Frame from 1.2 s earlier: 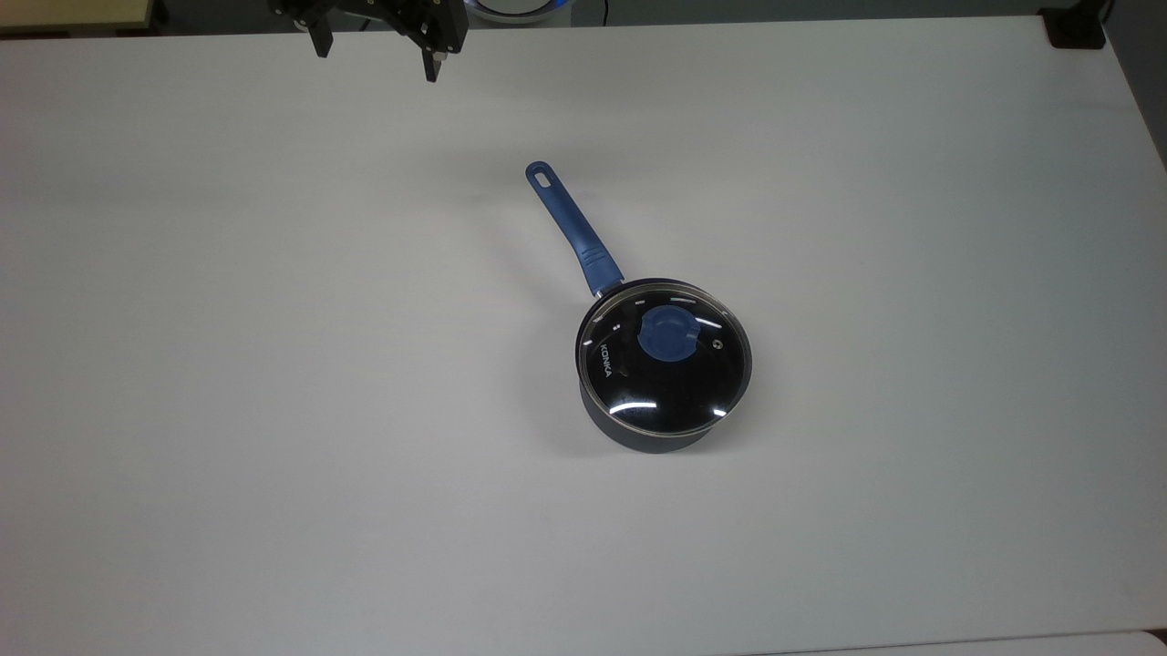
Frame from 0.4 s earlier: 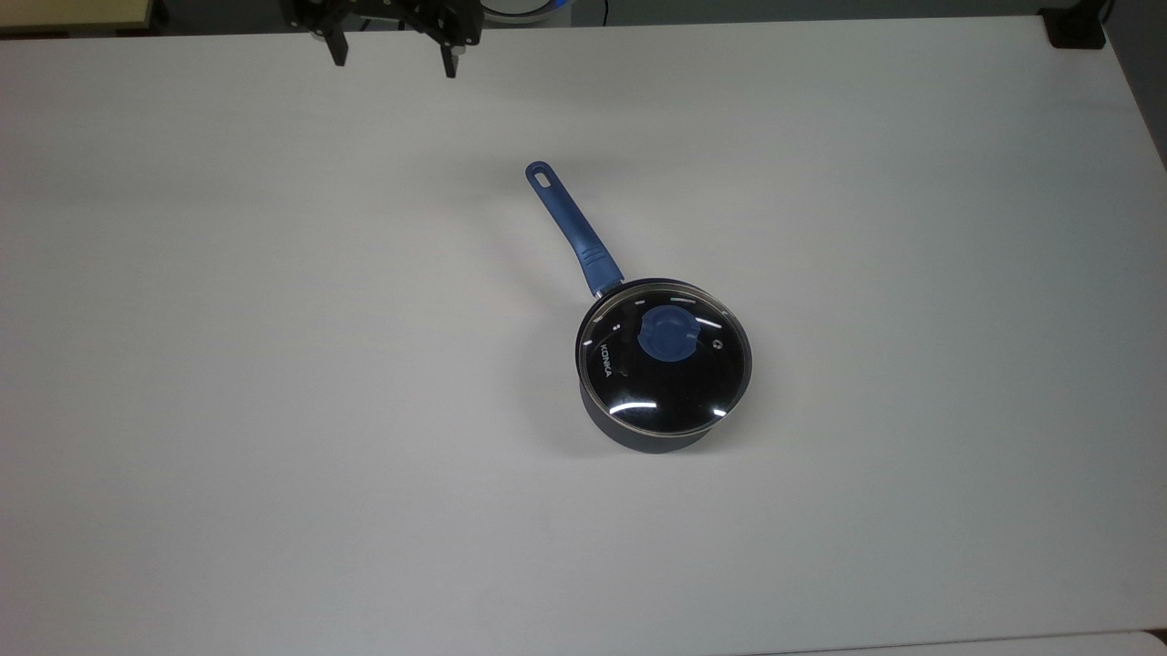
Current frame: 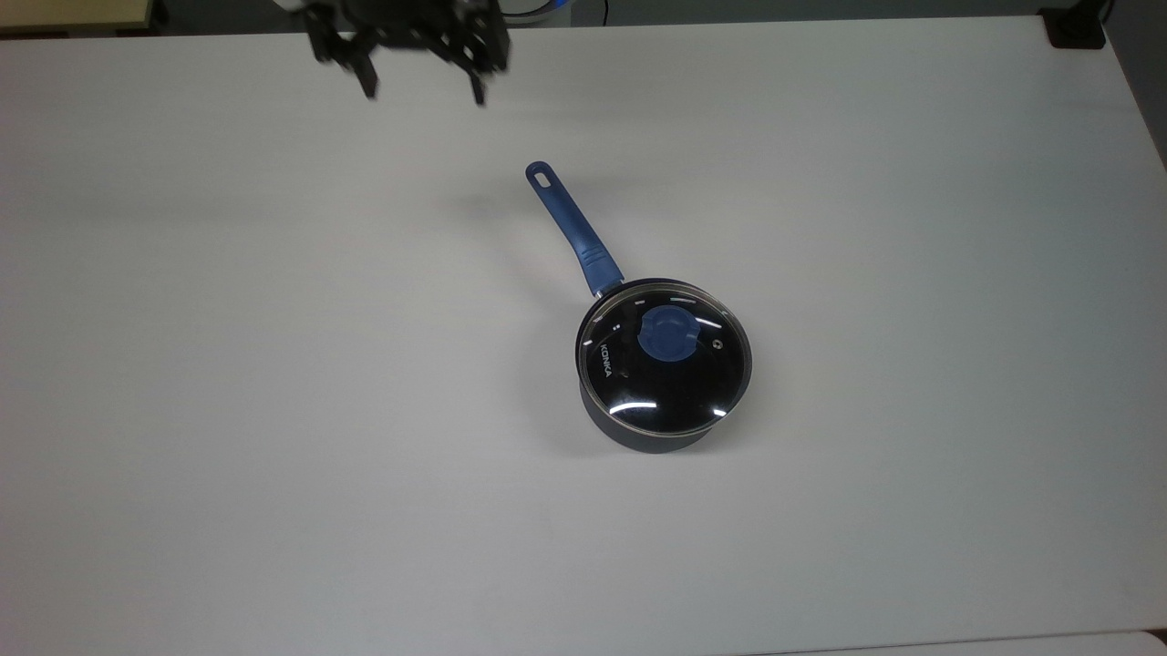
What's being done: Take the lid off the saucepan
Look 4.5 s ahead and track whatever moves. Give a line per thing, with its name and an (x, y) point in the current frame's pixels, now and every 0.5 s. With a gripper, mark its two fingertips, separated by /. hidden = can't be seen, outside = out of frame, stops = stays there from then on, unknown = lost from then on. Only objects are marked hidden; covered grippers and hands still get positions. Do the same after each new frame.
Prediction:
glass lid with blue knob: (664, 355) (664, 355) (664, 355) (663, 355) (654, 357) (505, 301) (410, 263) (422, 248) stops
gripper: (380, 95)/(479, 102) (559, 252)/(653, 270) (614, 316)/(703, 331) (635, 328)/(702, 339) (635, 333)/(692, 342) (475, 260)/(535, 271) (371, 236)/(423, 243) (404, 221)/(452, 226) (387, 207)/(463, 214) (393, 87)/(486, 95)

